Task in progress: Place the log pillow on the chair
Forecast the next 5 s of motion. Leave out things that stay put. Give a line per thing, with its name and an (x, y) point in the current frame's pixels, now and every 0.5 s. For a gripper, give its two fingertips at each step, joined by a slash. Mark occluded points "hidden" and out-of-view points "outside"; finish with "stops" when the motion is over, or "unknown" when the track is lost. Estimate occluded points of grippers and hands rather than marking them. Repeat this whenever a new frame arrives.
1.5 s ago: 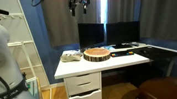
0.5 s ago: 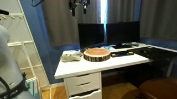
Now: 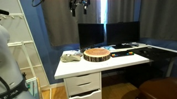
gripper: (86, 14)/(75, 16) (88, 21)/(78, 22) (94, 30)/(85, 29) (104, 39)/(96, 37) (105, 46)/(98, 43) (106, 45)/(98, 43) (107, 52)/(100, 48) (108, 56)/(101, 52) (108, 58)/(102, 54) (106, 57)/(103, 55) (103, 55)/(103, 54)

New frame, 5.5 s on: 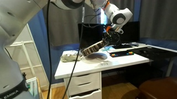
log slice pillow: (95, 48) (100, 36) (105, 35) (106, 35) (122, 30) (145, 36) (163, 47) (166, 51) hidden hidden (166, 87)
gripper: (103, 43)/(103, 42) (108, 33)/(108, 32) (114, 34)/(114, 33) (114, 34)/(114, 33) (132, 27)/(132, 27) (158, 35)/(158, 34) (176, 47)/(176, 46) outside outside outside (173, 76)/(174, 72)

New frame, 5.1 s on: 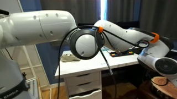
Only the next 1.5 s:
gripper: (173, 75)/(174, 71) outside outside (176, 68)/(165, 57)

